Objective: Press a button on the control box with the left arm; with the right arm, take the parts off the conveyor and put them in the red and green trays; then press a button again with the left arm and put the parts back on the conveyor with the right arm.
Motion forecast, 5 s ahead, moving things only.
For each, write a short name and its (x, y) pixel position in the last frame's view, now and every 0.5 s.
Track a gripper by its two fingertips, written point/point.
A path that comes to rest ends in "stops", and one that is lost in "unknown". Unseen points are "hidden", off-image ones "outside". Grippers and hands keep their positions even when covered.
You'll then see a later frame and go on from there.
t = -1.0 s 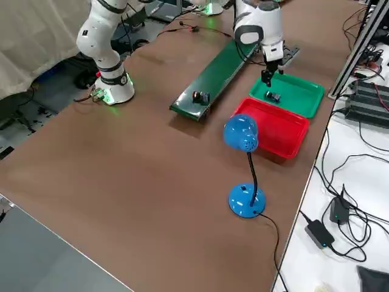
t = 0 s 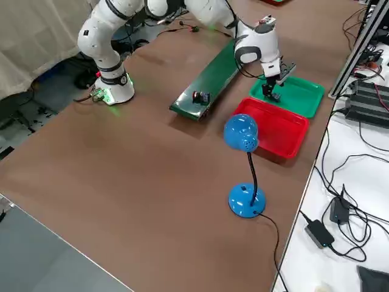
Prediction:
small black push-button part: (273, 97) (273, 97) (273, 96) (273, 95) (272, 91) (270, 82) (266, 69) (255, 47) (247, 43) (243, 45) (240, 48)
robot's right gripper: (271, 98)/(282, 87) (271, 100)/(281, 89) (274, 99)/(280, 93) (274, 98)/(280, 92) (275, 98)/(279, 93) (273, 97)/(278, 92) (267, 75)/(272, 71) (255, 49)/(260, 45) (246, 46)/(251, 42) (240, 50)/(245, 47) (239, 53)/(243, 49)

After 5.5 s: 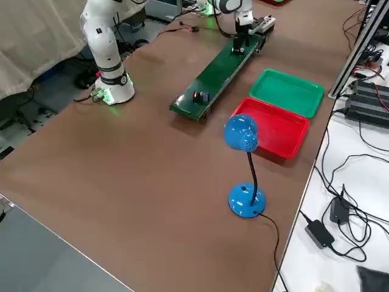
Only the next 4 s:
robot's right gripper: (239, 55)/(247, 47) (255, 51)/(265, 42) (267, 53)/(278, 43) (263, 55)/(277, 43) (250, 47)/(266, 33) (236, 32)/(254, 18) (229, 25)/(245, 11) (222, 41)/(236, 28) (217, 49)/(231, 36)

